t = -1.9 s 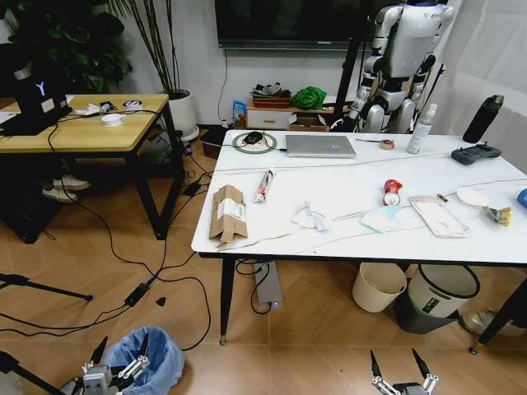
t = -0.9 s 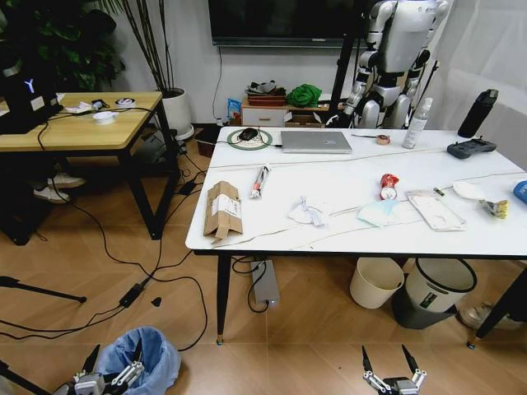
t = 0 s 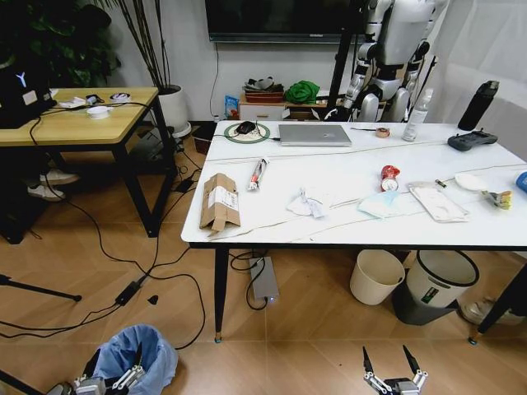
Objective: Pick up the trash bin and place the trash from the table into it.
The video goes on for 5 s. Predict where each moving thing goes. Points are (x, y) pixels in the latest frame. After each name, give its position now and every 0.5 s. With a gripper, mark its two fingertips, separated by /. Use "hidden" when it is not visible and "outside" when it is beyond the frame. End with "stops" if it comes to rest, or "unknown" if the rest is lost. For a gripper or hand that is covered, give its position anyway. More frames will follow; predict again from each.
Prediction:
trash bin with blue liner: (135, 361) (133, 360) (130, 358) (127, 357) (125, 355) (123, 354) (120, 352) stops
flattened cardboard box with white label: (220, 203) (219, 198) (218, 192) (217, 186) (216, 179) (215, 173) (214, 166) (215, 163) stops
long snack wrapper: (258, 174) (258, 170) (258, 163) (258, 158) (258, 153) (258, 147) (258, 141) (259, 139) stops
crumpled white paper: (309, 203) (310, 198) (311, 192) (312, 186) (313, 181) (315, 175) (316, 168) (318, 165) stops
robot's left gripper: (101, 352)/(138, 345) (103, 355)/(140, 348) (102, 355)/(139, 348) (97, 360)/(134, 352) (91, 363)/(128, 354) (95, 367)/(132, 358) (96, 367)/(133, 359) (87, 374)/(124, 364) (80, 376)/(118, 365) (48, 355)/(85, 339) (67, 370)/(88, 359)

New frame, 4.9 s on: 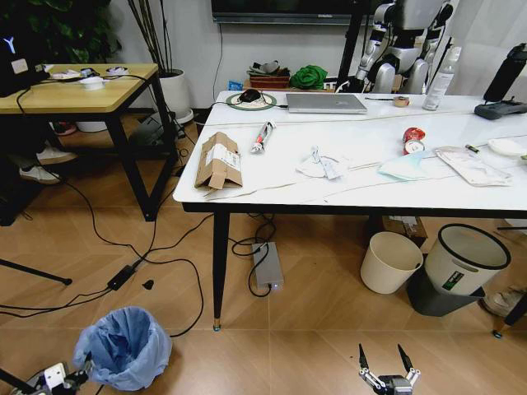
trash bin with blue liner: (124, 349) (123, 350) (125, 355) (134, 356) (143, 357) (152, 359) (174, 354) (186, 352) (194, 355) stops
flattened cardboard box with white label: (218, 162) (218, 162) (218, 162) (218, 162) (218, 162) (218, 162) (220, 169) (221, 176) (221, 184) (222, 189) (223, 195)
long snack wrapper: (262, 137) (262, 137) (262, 137) (262, 137) (262, 137) (262, 137) (262, 144) (262, 150) (262, 156) (262, 162) (262, 167)
crumpled white paper: (322, 165) (322, 165) (322, 165) (322, 165) (322, 165) (322, 165) (320, 171) (318, 179) (317, 186) (315, 192) (314, 197)
robot's left gripper: (64, 363)/(88, 351) (82, 369)/(92, 363) (89, 365)/(89, 365) (93, 361)/(93, 361) (98, 349)/(98, 349) (112, 361)/(112, 361) (134, 351)/(134, 351) (145, 349)/(145, 349) (153, 351)/(153, 351) stops
robot's right gripper: (396, 348)/(363, 349) (397, 348)/(363, 350) (396, 347)/(362, 349) (395, 347)/(361, 348) (393, 346)/(360, 348) (392, 346)/(359, 348) (400, 352)/(366, 354) (406, 357)/(370, 360) stops

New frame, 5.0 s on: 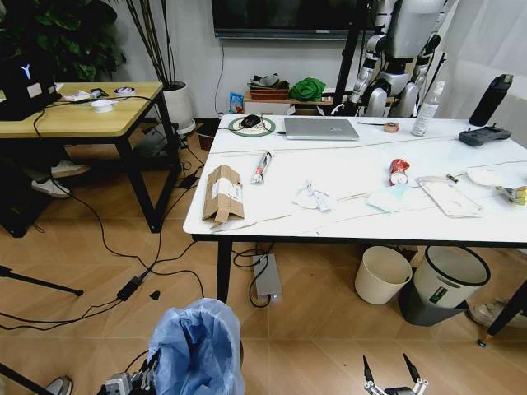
flattened cardboard box with white label: (223, 195) (224, 201) (225, 206) (226, 211) (226, 217) (227, 222) (229, 226) (232, 230) stops
long snack wrapper: (262, 167) (262, 172) (262, 177) (262, 183) (262, 187) (261, 192) (263, 197) (266, 202) stops
crumpled white paper: (314, 197) (313, 203) (312, 208) (311, 214) (310, 219) (309, 224) (310, 229) (312, 234) stops
robot's left gripper: (156, 352)/(156, 352) (156, 352)/(156, 352) (157, 351)/(157, 351) (157, 351)/(157, 351) (157, 351)/(157, 351) (156, 350)/(156, 350) (156, 350)/(156, 350) (162, 349)/(162, 349) (162, 342)/(162, 342) (161, 346)/(161, 346) (157, 349)/(158, 349)

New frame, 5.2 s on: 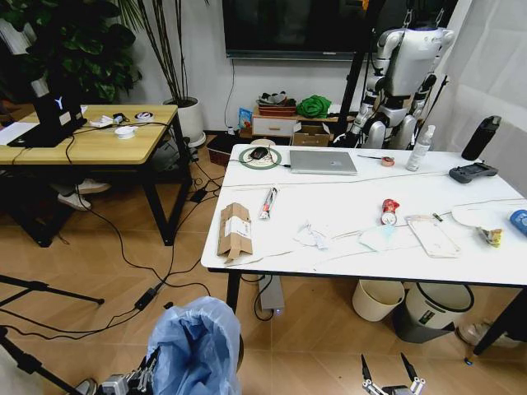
trash bin with blue liner: (196, 356) (193, 358) (187, 363) (179, 369) (171, 370) (155, 370) (150, 369) (149, 367) (151, 363) (154, 360) (162, 353)
flattened cardboard box with white label: (236, 233) (236, 233) (236, 233) (236, 233) (236, 233) (236, 233) (236, 233) (236, 232) (236, 231) (236, 230) (214, 227)
robot's left gripper: (156, 349)/(156, 349) (153, 352)/(153, 352) (140, 362)/(141, 362) (140, 366)/(140, 366) (128, 379)/(128, 379) (112, 379)/(112, 379) (103, 378)/(103, 378) (101, 377)/(101, 377) (103, 372)/(103, 372) (106, 367)/(106, 367) (119, 359)/(119, 359)
robot's right gripper: (400, 357)/(365, 360) (400, 357)/(365, 360) (413, 329)/(375, 331) (413, 271)/(377, 272) (327, 221)/(298, 222) (268, 219)/(240, 220) (242, 221)/(214, 231) (244, 220)/(218, 231) (244, 237)/(225, 245) (240, 241)/(235, 243) (240, 230)/(240, 230)

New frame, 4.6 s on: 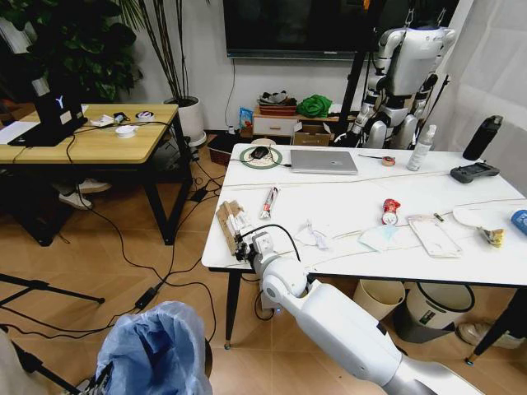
trash bin with blue liner: (154, 360) (164, 351) (174, 343) (182, 337) (190, 332) (195, 329) (195, 331) (195, 333) (202, 328) (209, 321) (211, 322)
flattened cardboard box with white label: (236, 230) (209, 227) (185, 229) (174, 248) (164, 268) (162, 289) (174, 314) (185, 338) (194, 339) (199, 333) (201, 334)
robot's left gripper: (108, 366)/(108, 366) (121, 358)/(121, 358) (129, 343)/(129, 343) (142, 328)/(143, 328) (154, 321)/(154, 321) (155, 316)/(155, 316) (148, 315)/(148, 315) (149, 320)/(149, 320) (161, 308)/(161, 308) (173, 296)/(173, 296) (170, 301)/(170, 301)
robot's right gripper: (240, 240)/(237, 241) (236, 223)/(236, 223) (191, 258)/(190, 258) (178, 292)/(178, 292) (185, 298)/(185, 298) (174, 300)/(169, 305) (187, 296)/(167, 314) (218, 258)/(188, 280) (292, 226)/(266, 233) (328, 202)/(299, 206) (278, 196)/(253, 197)

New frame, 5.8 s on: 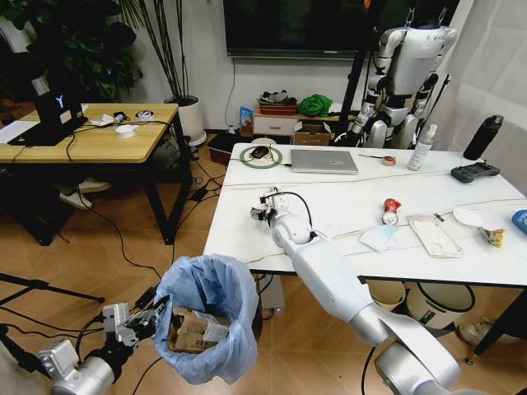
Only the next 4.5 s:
long snack wrapper: (268, 203) (266, 201) (260, 189) (228, 185) (202, 236) (193, 270) (197, 293) (199, 311) stops
robot's right gripper: (274, 206)/(255, 210) (272, 211)/(266, 213) (266, 201)/(266, 201) (246, 217)/(246, 217) (222, 268)/(222, 269) (215, 288)/(214, 289) (230, 271)/(214, 287) (307, 211)/(280, 217) (335, 229)/(317, 234) (324, 231)/(318, 233)

